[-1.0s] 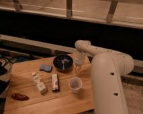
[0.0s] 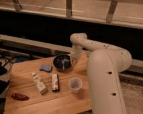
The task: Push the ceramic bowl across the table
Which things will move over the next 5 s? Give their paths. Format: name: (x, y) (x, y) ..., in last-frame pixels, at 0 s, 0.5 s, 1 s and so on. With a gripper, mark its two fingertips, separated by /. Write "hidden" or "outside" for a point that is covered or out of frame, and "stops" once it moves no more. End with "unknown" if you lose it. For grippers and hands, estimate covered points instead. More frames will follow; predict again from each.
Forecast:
black ceramic bowl: (63, 63) (63, 63) (63, 63) (63, 63) (63, 63) (63, 63) (63, 63) (62, 63) (61, 63) (59, 63) (58, 62)
small white spoon: (63, 64) (63, 64) (63, 64) (63, 64) (63, 64) (63, 64) (63, 64) (62, 64) (61, 64) (59, 64) (58, 64)
robot's right gripper: (66, 65)/(78, 66) (69, 64)/(78, 65) (72, 65)/(74, 65) (74, 61)/(75, 61) (75, 62)/(76, 62) (74, 64)/(75, 64) (73, 64)/(73, 64) (71, 64)/(72, 64) (70, 65)/(71, 65) (68, 66)/(68, 66) (65, 66)/(66, 66)

